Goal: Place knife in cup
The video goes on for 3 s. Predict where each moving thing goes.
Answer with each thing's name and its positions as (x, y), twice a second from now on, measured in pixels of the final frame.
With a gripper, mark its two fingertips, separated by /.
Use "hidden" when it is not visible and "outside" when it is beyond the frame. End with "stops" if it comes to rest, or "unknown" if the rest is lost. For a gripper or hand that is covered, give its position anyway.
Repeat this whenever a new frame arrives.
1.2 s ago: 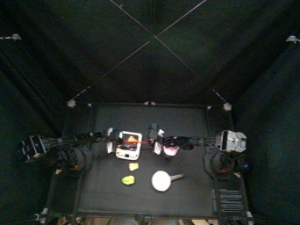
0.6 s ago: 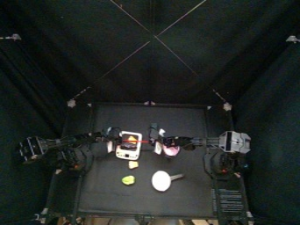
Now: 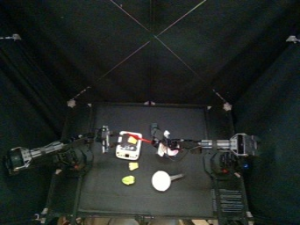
red plastic knife: (140, 139) (150, 142) (160, 146) (170, 150) (174, 151) stops
right gripper: (151, 141)/(150, 143) (161, 146)/(160, 148) (169, 149)/(168, 151) (178, 152)/(177, 154) (181, 152)/(180, 155) (180, 151)/(179, 154) (180, 150)/(179, 152)

